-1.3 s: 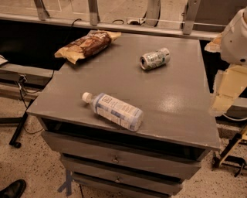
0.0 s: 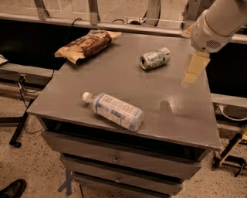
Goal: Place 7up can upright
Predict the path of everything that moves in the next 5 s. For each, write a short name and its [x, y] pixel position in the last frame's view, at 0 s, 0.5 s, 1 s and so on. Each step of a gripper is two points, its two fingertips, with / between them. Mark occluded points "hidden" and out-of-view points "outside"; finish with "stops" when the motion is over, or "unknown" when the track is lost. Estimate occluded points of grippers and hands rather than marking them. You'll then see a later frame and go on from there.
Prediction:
silver and green 7up can: [155, 59] [155, 59] [155, 59] [155, 59] [155, 59] [157, 61] [155, 60] [172, 56] [186, 54] [188, 56] [188, 60]
robot gripper with yellow fingers: [185, 85]/[183, 35] [176, 82]/[173, 36] [167, 79]/[162, 37] [159, 78]/[153, 40] [156, 80]/[147, 49] [154, 75]/[150, 57] [151, 70]/[150, 58] [164, 65]/[163, 52] [176, 59]/[176, 47] [178, 59]/[179, 48] [178, 62]/[180, 52]

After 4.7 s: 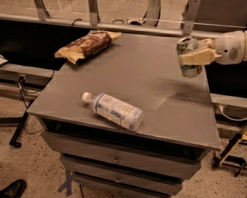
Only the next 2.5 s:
silver and green 7up can: [189, 57] [187, 61] [185, 65] [183, 69] [181, 72] [181, 72]
robot gripper with yellow fingers: [179, 59]/[181, 48] [177, 63]/[180, 53] [175, 68]/[178, 58] [174, 72]/[177, 61] [173, 75]/[177, 63] [180, 84]/[181, 61]

